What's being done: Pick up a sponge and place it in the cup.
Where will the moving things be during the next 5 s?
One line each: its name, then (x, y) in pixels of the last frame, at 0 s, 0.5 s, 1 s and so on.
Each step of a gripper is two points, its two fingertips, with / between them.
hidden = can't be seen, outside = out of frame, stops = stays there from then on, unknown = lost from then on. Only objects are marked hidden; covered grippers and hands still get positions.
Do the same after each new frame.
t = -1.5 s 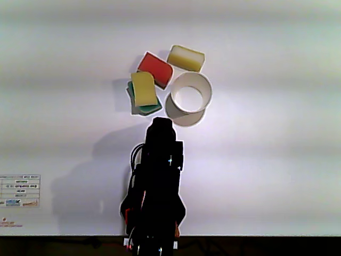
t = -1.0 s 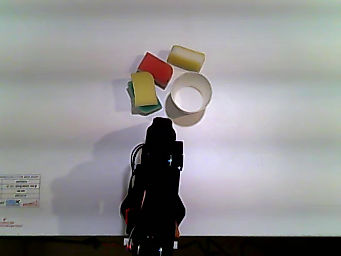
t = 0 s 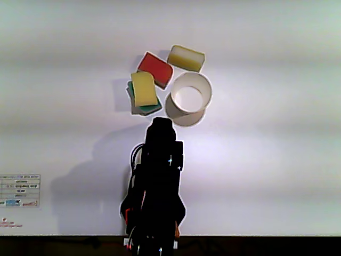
black robot gripper: (162, 130)/(161, 137) (163, 131)/(163, 137) (163, 125)/(163, 132) (162, 103)/(162, 111) (157, 84)/(157, 95) (155, 80)/(156, 103) (153, 76)/(155, 110) (150, 70)/(152, 106) (148, 67)/(151, 103) (149, 69)/(151, 100) (151, 70)/(152, 96)

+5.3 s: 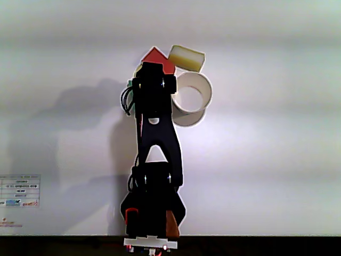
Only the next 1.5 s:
yellow sponge: (148, 81) (168, 76) (198, 82) (198, 83)
black robot gripper: (151, 71)/(152, 94) (174, 67)/(170, 91) (206, 77)/(197, 99) (205, 76)/(197, 98)

